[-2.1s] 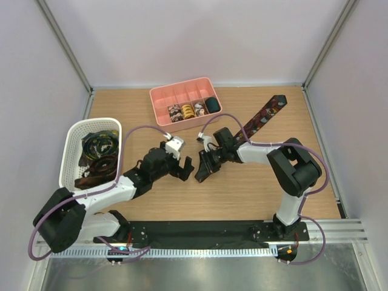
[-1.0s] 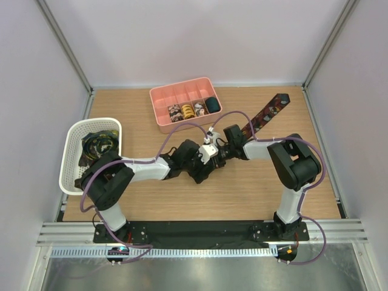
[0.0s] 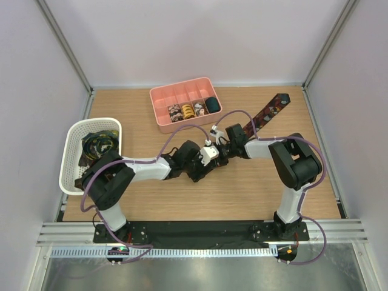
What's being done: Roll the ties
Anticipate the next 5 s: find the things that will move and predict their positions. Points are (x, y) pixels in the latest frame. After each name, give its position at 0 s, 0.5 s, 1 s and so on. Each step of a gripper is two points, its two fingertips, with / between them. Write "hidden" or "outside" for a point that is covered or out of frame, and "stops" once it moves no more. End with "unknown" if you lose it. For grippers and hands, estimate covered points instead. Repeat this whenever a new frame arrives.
robot's left gripper: (199, 168)/(204, 176) (195, 159)/(206, 173) (198, 156)/(209, 170) (202, 163)/(209, 172) (204, 166)/(208, 171) (203, 165)/(209, 173) (204, 166)/(208, 171) (204, 166)/(207, 171) (205, 166)/(208, 170) (205, 165)/(208, 169) (207, 164)/(210, 168)
robot's right gripper: (204, 169)/(205, 169) (203, 169)/(204, 169) (203, 169)/(204, 168) (203, 168)/(204, 168) (203, 168)/(204, 168) (204, 167)/(205, 167) (203, 167)/(205, 167) (203, 165)/(206, 166) (211, 153)/(216, 154) (225, 160)/(231, 159) (208, 187)/(213, 182)

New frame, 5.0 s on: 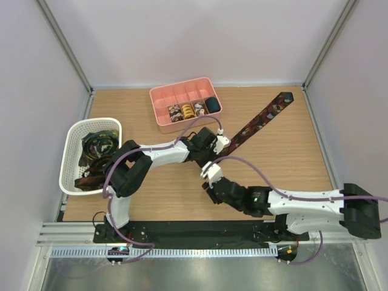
dark red patterned tie: (253, 127) (253, 127) (252, 129) (250, 130) (250, 131) (249, 132) (248, 133) (247, 135) stops
robot's left gripper: (207, 164)/(210, 168) (207, 165)/(210, 168) (206, 167)/(209, 170) (202, 170)/(207, 174) (202, 171)/(207, 176) (199, 171)/(208, 178) (203, 153)/(213, 162) (179, 122)/(197, 130) (146, 125)/(167, 120) (150, 141)/(169, 139) (178, 151)/(193, 161)
robot's right gripper: (207, 189)/(211, 184) (188, 186)/(191, 178) (195, 177)/(197, 169) (199, 175)/(200, 167) (202, 174)/(203, 169) (203, 173)/(203, 171) (202, 176)/(203, 173) (201, 179)/(202, 176) (200, 177)/(202, 175) (200, 173)/(202, 172) (201, 171)/(202, 171)

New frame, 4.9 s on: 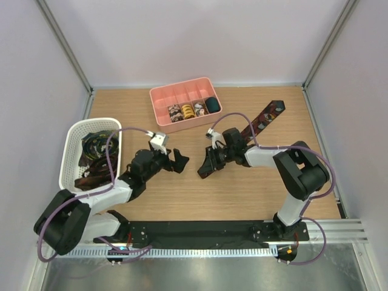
dark red patterned tie: (246, 136) (246, 136) (246, 135) (247, 135) (247, 134) (248, 134) (248, 133) (249, 133) (249, 132) stops
robot's left gripper: (172, 151)/(189, 157) (200, 157)/(210, 174) (203, 163)/(212, 178) (205, 164)/(210, 173) (207, 166)/(210, 172) (207, 165)/(210, 171) (208, 165)/(211, 170) (208, 164)/(211, 169) (209, 163)/(212, 168) (210, 160)/(213, 165) (210, 160)/(213, 165)
robot's right gripper: (201, 172)/(202, 171) (203, 170)/(204, 170) (204, 169)/(205, 169) (204, 169)/(205, 169) (204, 168)/(205, 168) (205, 166)/(208, 166) (206, 164)/(208, 165) (208, 160)/(212, 161) (225, 146)/(231, 147) (229, 160)/(235, 159) (205, 186)/(209, 181)

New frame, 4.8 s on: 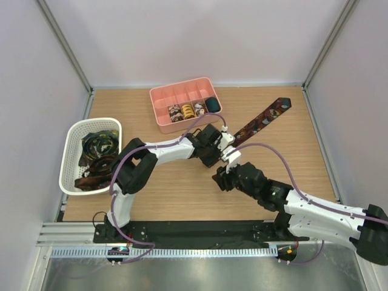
dark red patterned tie: (251, 129) (250, 130) (249, 131) (246, 132) (244, 133) (244, 133) (244, 133) (242, 136) (239, 139) stops
robot's left gripper: (210, 160)/(213, 164) (209, 161)/(212, 165) (208, 163)/(212, 167) (206, 165)/(209, 169) (204, 168)/(208, 172) (203, 168)/(208, 172) (200, 165)/(210, 173) (201, 134)/(215, 143) (159, 117)/(181, 116) (155, 138)/(175, 135) (179, 156)/(195, 166)
robot's right gripper: (212, 177)/(218, 172) (187, 185)/(192, 177) (192, 180)/(194, 170) (200, 173)/(201, 163) (202, 171)/(203, 162) (204, 168)/(204, 165) (204, 169)/(205, 165) (202, 173)/(204, 169) (201, 177)/(203, 173) (198, 172)/(201, 170) (199, 169)/(202, 168)

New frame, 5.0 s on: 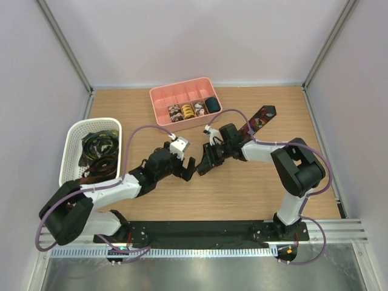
robot's left gripper: (180, 156)/(196, 167) (195, 158)/(207, 174) (197, 161)/(207, 175) (200, 165)/(205, 173) (200, 166)/(205, 173) (199, 161)/(207, 174) (204, 163)/(208, 170) stops
robot's right gripper: (199, 169)/(202, 168) (200, 168)/(202, 167) (201, 167)/(203, 167) (200, 167)/(202, 166) (200, 166)/(202, 166) (201, 166)/(203, 166) (202, 165)/(203, 165) (202, 165)/(204, 165) (203, 164)/(205, 165) (204, 162)/(208, 164) (215, 154)/(220, 155)

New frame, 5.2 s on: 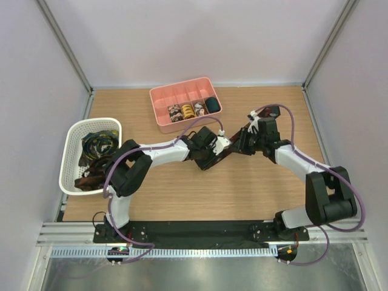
dark red patterned tie: (244, 136) (243, 135) (242, 134) (238, 136) (237, 137) (235, 138) (235, 138) (235, 138) (234, 140) (233, 143) (232, 143)
robot's left gripper: (205, 163)/(209, 168) (204, 161)/(207, 165) (203, 162)/(207, 166) (199, 165)/(203, 169) (198, 167)/(202, 171) (197, 170)/(201, 174) (197, 170)/(201, 174) (195, 167)/(203, 175) (201, 154)/(210, 163) (192, 129)/(207, 138) (152, 125)/(173, 122)
robot's right gripper: (229, 150)/(232, 150) (222, 164)/(226, 163) (195, 185)/(198, 181) (191, 179)/(195, 170) (194, 175)/(197, 165) (195, 172)/(197, 163) (197, 169)/(198, 166) (198, 169)/(199, 166) (199, 171)/(200, 168) (197, 174)/(200, 171) (194, 174)/(197, 171)

